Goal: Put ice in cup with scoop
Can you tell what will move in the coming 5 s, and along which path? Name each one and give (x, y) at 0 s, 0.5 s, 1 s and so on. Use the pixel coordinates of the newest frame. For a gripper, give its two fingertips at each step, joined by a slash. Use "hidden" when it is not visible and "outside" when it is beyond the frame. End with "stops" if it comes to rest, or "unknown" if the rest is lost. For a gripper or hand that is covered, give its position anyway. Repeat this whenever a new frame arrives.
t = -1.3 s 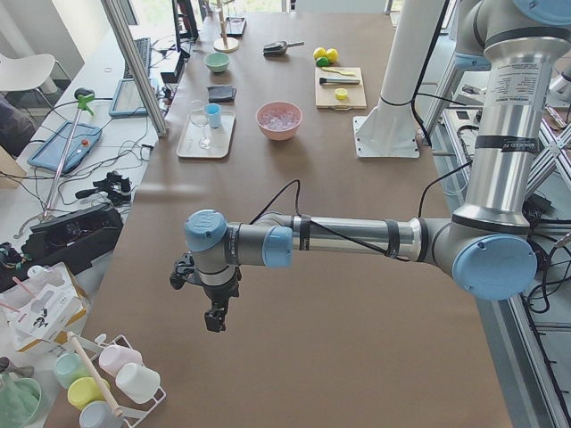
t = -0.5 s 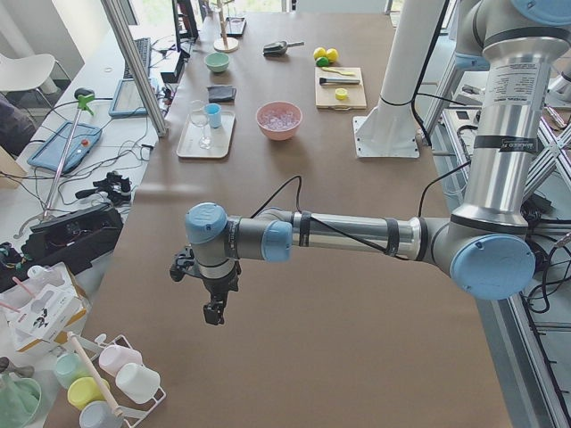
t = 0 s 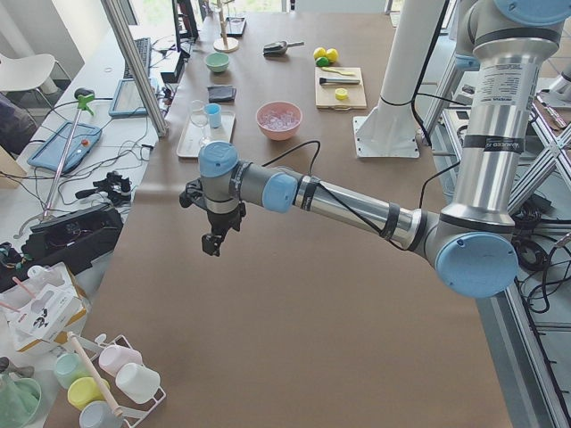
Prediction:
robot's left gripper: (217, 253)/(236, 231) (236, 197)/(259, 185) (262, 171)/(284, 166) (266, 157)/(287, 158) (272, 152)/(293, 153) (277, 153)/(297, 151) (277, 149)/(297, 147) (276, 145)/(296, 144) (273, 145)/(293, 144) stops
robot's right gripper: (294, 16)/(294, 9) (294, 23)/(295, 17) (296, 31)/(296, 25) (300, 41)/(300, 34) (299, 49)/(299, 42) (298, 54)/(297, 48) (299, 54)/(299, 52) (300, 54)/(299, 52) (302, 47)/(301, 46) (300, 45)/(299, 43) (296, 41)/(294, 40)

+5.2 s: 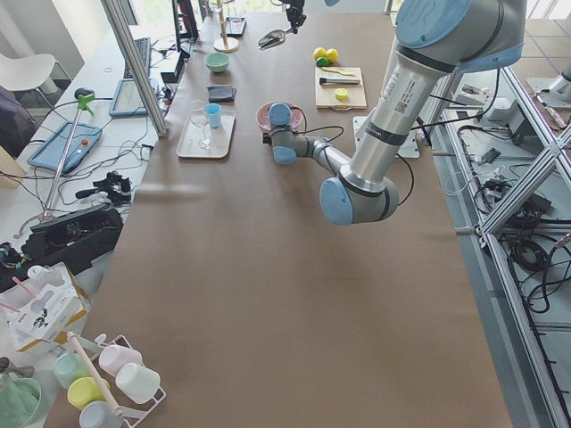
metal scoop: (274, 38) (272, 50) (271, 61) (276, 69) (282, 77) (281, 81) (280, 86) (282, 91) (284, 96) (283, 100) (282, 102)
robot's right gripper: (296, 39)/(293, 38) (289, 43)/(286, 42) (289, 52)/(285, 51) (293, 57)/(289, 56) (295, 58)/(291, 56) (293, 59)/(288, 58) (289, 63)/(285, 63) (290, 67)/(286, 66) (291, 73)/(286, 72) (289, 81)/(285, 81) (289, 88)/(285, 87)

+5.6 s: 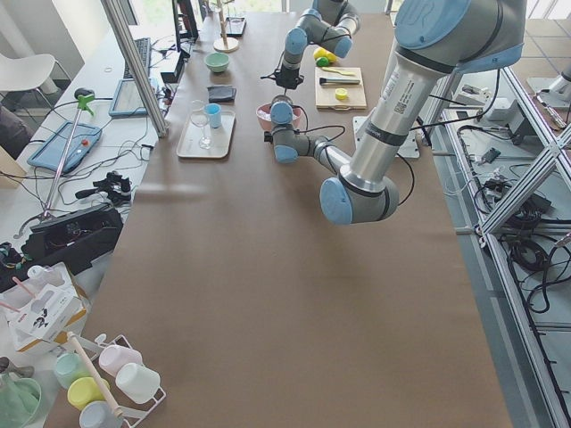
metal scoop: (281, 105) (280, 106) (280, 106) (278, 104) (276, 100) (273, 96) (271, 92) (264, 90) (248, 89) (233, 89) (223, 89)
ice cube: (267, 117) (262, 116) (258, 115) (256, 132) (256, 160) stops
robot's left gripper: (272, 143)/(291, 142) (271, 139)/(291, 138) (271, 138)/(291, 137) (272, 137)/(291, 137) (272, 138)/(291, 137) (271, 139)/(291, 139) (271, 142)/(290, 141) (271, 144)/(290, 143) (270, 146)/(290, 145) (264, 151)/(285, 148) (255, 154)/(276, 148)
robot's right gripper: (290, 91)/(286, 90) (291, 94)/(287, 93) (290, 97)/(286, 96) (290, 96)/(286, 95) (290, 89)/(286, 88) (290, 87)/(286, 86) (288, 83)/(284, 81) (283, 81)/(280, 79) (269, 80)/(266, 78) (254, 81)/(251, 79) (249, 84)/(247, 82)

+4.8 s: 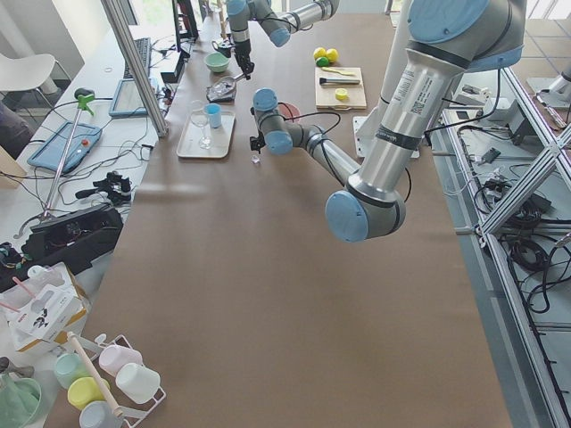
metal scoop: (223, 88) (223, 90) (223, 90) (223, 88) (224, 86) (222, 86) (221, 86) (222, 84) (224, 81) (239, 69) (255, 57)
robot's left gripper: (259, 153)/(280, 148) (243, 162)/(261, 150) (230, 174)/(246, 159) (221, 199)/(234, 180) (214, 246)/(222, 223) (221, 281)/(225, 254) (222, 288)/(227, 260) stops
robot's right gripper: (250, 83)/(247, 81) (249, 83)/(247, 82) (251, 82)/(248, 80) (252, 79)/(250, 77) (248, 74)/(245, 72) (246, 73)/(243, 71) (245, 72)/(242, 70) (245, 71)/(242, 69) (249, 67)/(246, 65) (263, 59)/(261, 58) (281, 54)/(280, 52)

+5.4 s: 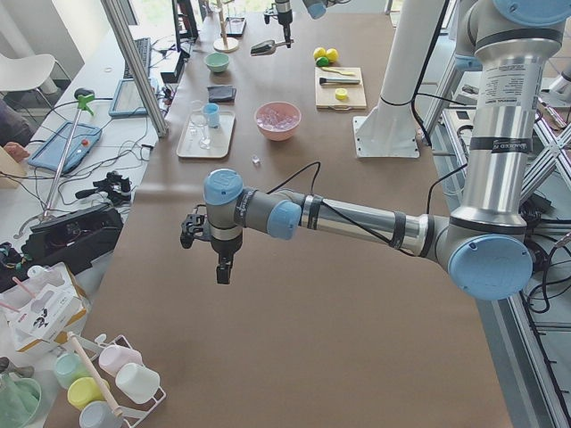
robot's right gripper: (290, 52)/(290, 50) (292, 56)/(292, 54) (294, 58)/(294, 56) (296, 59)/(296, 57) (297, 61)/(297, 56) (296, 57)/(297, 49) (294, 43)/(294, 35) (292, 30)/(291, 23) (293, 24)/(292, 17) (297, 21)/(296, 15) (298, 19)/(297, 13)

